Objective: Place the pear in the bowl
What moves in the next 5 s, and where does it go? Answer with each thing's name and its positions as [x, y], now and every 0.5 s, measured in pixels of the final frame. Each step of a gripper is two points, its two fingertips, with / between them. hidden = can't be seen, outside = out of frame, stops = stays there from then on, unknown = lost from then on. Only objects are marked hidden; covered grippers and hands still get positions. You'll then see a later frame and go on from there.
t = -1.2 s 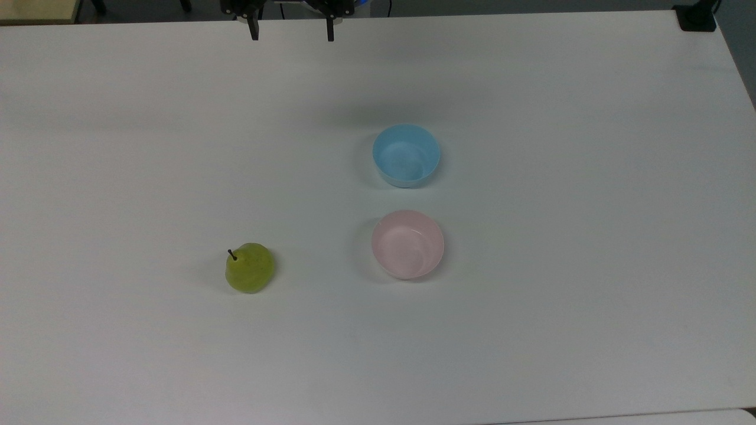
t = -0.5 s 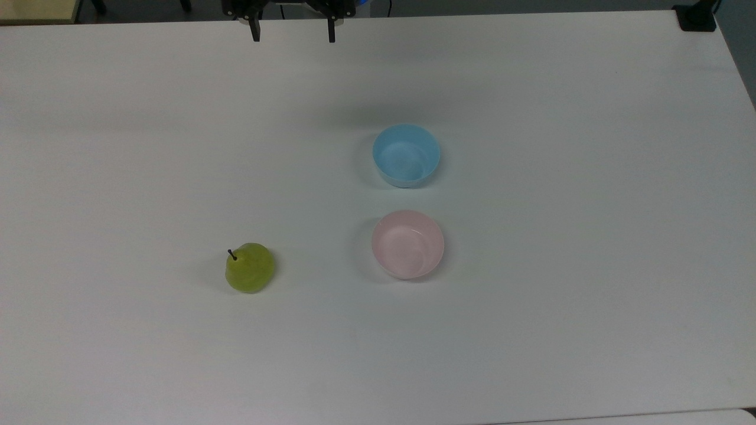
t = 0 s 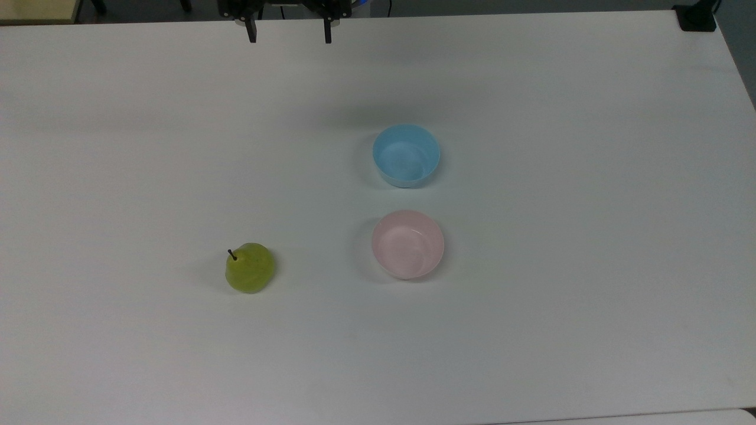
green pear: [250, 268] [250, 268] [250, 268] [250, 268] [250, 268] [250, 268] [249, 268] [247, 267] [264, 250] [325, 229] [384, 228]
black two-finger gripper: [253, 42]/[328, 42] [219, 73]/[295, 74] [189, 113]/[263, 116] [182, 154]/[251, 157] [191, 198]/[256, 201] [205, 238]/[268, 239] [218, 262]/[273, 263] [223, 270]/[269, 271] [239, 252]/[287, 253] [301, 231]/[349, 232] [360, 230]/[407, 229]

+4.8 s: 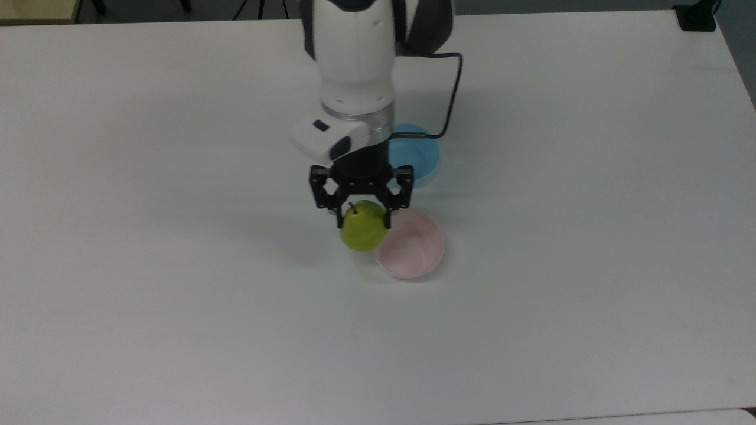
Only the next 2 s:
green pear: [364, 226] [403, 231] [409, 245] stops
black two-finger gripper: [340, 228]/[387, 228] [380, 233]/[426, 231] [385, 247]/[433, 244] [379, 244]/[438, 241] [367, 228]/[431, 227]

